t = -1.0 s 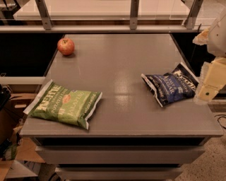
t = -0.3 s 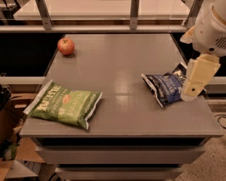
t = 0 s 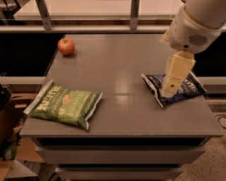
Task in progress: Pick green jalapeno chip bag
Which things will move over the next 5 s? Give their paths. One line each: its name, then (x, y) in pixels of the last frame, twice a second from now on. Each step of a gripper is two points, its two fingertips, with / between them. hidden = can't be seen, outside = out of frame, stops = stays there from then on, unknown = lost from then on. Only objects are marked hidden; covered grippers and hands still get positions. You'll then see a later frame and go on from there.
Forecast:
green jalapeno chip bag: (64, 105) (64, 105) (64, 105) (64, 105) (64, 105) (63, 104) (62, 102) (61, 100) (60, 101) (61, 97) (63, 84)
robot gripper: (167, 96)/(161, 41) (140, 96)/(136, 47) (126, 96)/(123, 51) (120, 99)/(116, 53) (101, 106)/(97, 61) (84, 111)/(83, 70) (74, 111)/(75, 77) (67, 111)/(69, 85) (66, 109)/(68, 96) (67, 105)/(68, 94) (68, 92)/(69, 82)

